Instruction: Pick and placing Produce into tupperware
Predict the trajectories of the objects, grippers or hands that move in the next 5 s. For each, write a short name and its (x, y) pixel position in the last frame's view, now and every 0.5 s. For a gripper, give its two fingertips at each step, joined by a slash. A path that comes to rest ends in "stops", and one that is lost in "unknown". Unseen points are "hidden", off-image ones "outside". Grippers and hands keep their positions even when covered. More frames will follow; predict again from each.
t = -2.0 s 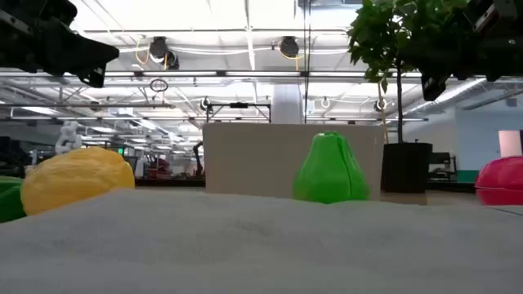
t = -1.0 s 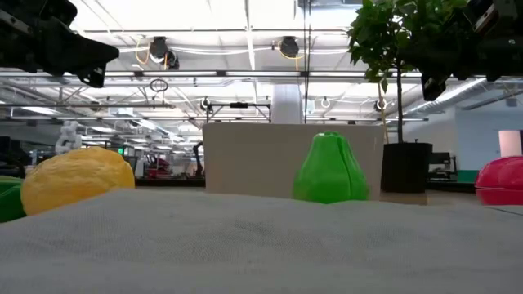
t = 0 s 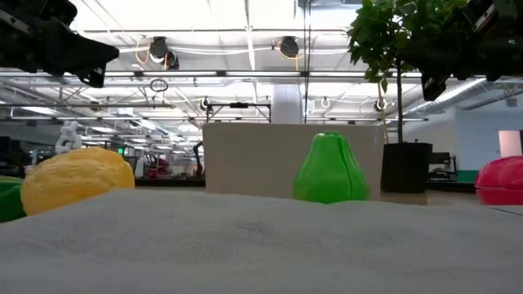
robot's left gripper: (118, 53)/(116, 52) (118, 54)/(116, 52) (118, 53)/(116, 52) (118, 54)/(116, 52) (118, 53)/(116, 52) (119, 34)/(117, 33) (119, 36)/(117, 34) (119, 31)/(117, 30) (119, 34)/(117, 32) (119, 38)/(117, 36) (127, 42)/(125, 40)

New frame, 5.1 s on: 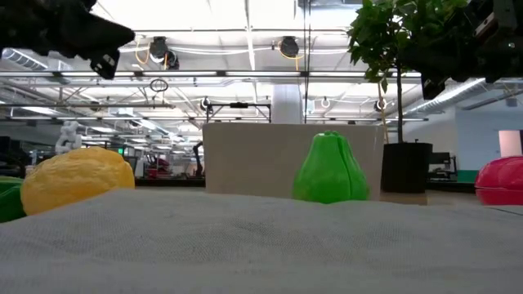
robot's left gripper: (135, 35)/(133, 33) (149, 29)/(147, 27) outside outside outside (96, 37)/(96, 37) (115, 53)/(97, 20) (137, 68)/outside (137, 87)/(101, 22) (102, 154)/(47, 114) (113, 191)/(56, 173)
robot's right gripper: (397, 58)/(397, 58) (397, 58)/(397, 58) (397, 58)/(397, 58) (397, 58)/(397, 58) (397, 68)/(397, 68) (397, 64)/(397, 64) (397, 65)/(397, 65) stops

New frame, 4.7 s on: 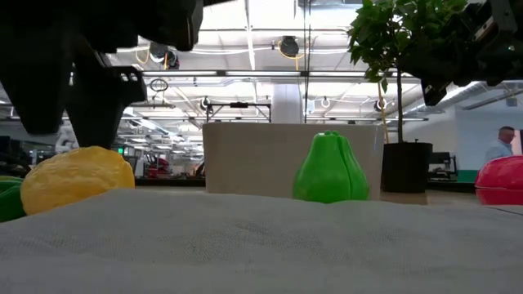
yellow toy pineapple: (64, 186) (64, 186) (64, 186) (58, 178) (51, 168) (76, 138) (111, 104) (145, 70) (202, 100) (227, 110) (251, 120)
robot's left gripper: (104, 169)/(49, 139) (115, 192)/(55, 175) (124, 210)/(69, 207) (112, 210)/(65, 205) (93, 203)/(50, 196) (139, 92)/(116, 69) (138, 69)/(124, 53) (164, 83)/(160, 74) (218, 109)/(215, 100) (266, 115)/(258, 109) (281, 136)/(264, 135)

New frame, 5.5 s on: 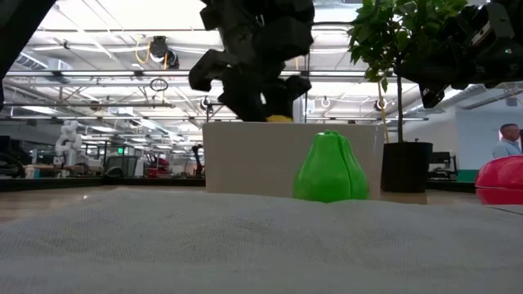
robot's left gripper: (290, 141)/(269, 141) (286, 152)/(266, 152) (281, 165)/(261, 165) (278, 173)/(259, 174) (275, 174)/(257, 175) (275, 174)/(257, 173) (271, 186)/(248, 185) (273, 185)/(247, 185) (287, 162)/(261, 164) (290, 112)/(269, 116) (246, 13)/(245, 13)

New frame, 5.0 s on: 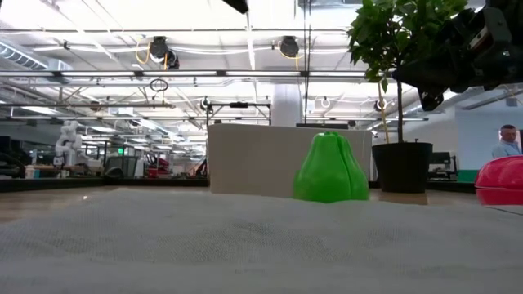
white rectangular container: (289, 162) (289, 162) (289, 162) (289, 162) (289, 162) (289, 162) (289, 162) (289, 162) (284, 161) (278, 161) (273, 161)
robot's left gripper: (246, 13)/(245, 13) outside (190, 25)/(190, 25) (167, 73)/(167, 73) stops
robot's right gripper: (393, 76)/(393, 76) (392, 76)/(392, 76) (390, 85)/(390, 85) (379, 84)/(379, 84) (361, 105)/(361, 105) (324, 126)/(324, 126) (313, 143)/(313, 143) (308, 147)/(308, 147) stops

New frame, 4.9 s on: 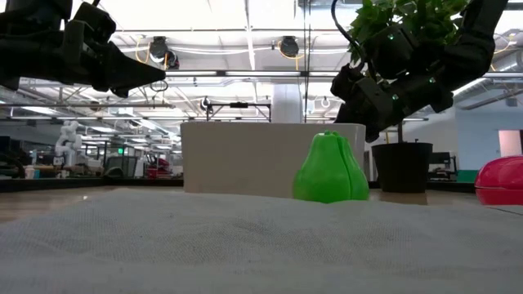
robot's left gripper: (166, 74)/(166, 73) (166, 74)/(166, 73) (166, 74)/(166, 73) (166, 74)/(166, 73) (166, 74)/(166, 73) (166, 77)/(165, 77) (166, 79)/(165, 78) (165, 81)/(165, 80) (165, 82)/(165, 81) (165, 85)/(164, 85) (164, 86)/(164, 86)
robot's right gripper: (311, 148)/(311, 148) (312, 149)/(312, 149) (308, 140)/(308, 140) (316, 98)/(316, 98) (334, 80)/(334, 80) (367, 84)/(367, 84) (416, 80)/(416, 80) (474, 72)/(474, 72) (485, 68)/(478, 76) (521, 81)/(475, 122) outside/(475, 157)

